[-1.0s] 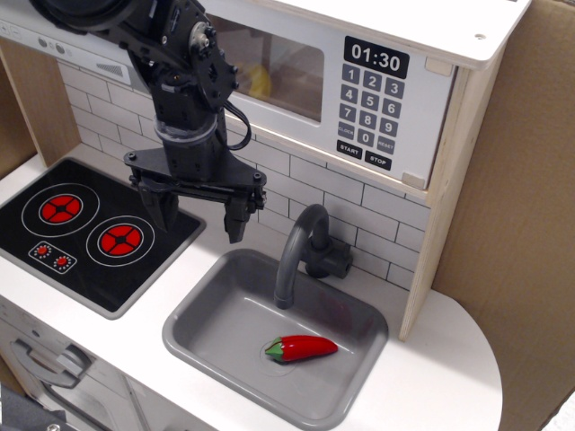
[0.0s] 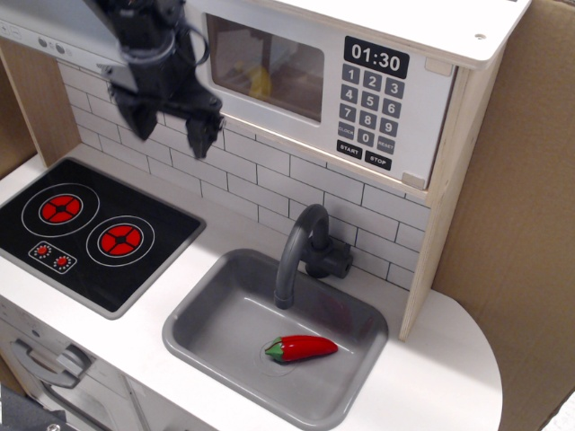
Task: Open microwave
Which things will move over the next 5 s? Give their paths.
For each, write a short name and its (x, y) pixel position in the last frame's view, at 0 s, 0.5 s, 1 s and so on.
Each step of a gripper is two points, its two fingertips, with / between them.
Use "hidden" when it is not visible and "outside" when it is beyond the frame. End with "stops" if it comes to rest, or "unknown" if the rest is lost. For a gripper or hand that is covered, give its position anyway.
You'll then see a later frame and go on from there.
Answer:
white microwave door: (295, 79) (295, 79) (295, 79) (294, 79) (293, 81) (279, 103) (276, 109) (277, 107) (276, 109) (272, 143) (272, 187)
black robot gripper: (142, 139)/(200, 157) (132, 78)/(187, 96) (130, 51)/(184, 68) (143, 56)/(171, 65) (146, 62)/(165, 68) (109, 104)/(132, 114) (103, 57)/(161, 69) outside (162, 40)/(220, 48) (161, 117)/(220, 128) (180, 185)/(239, 201)

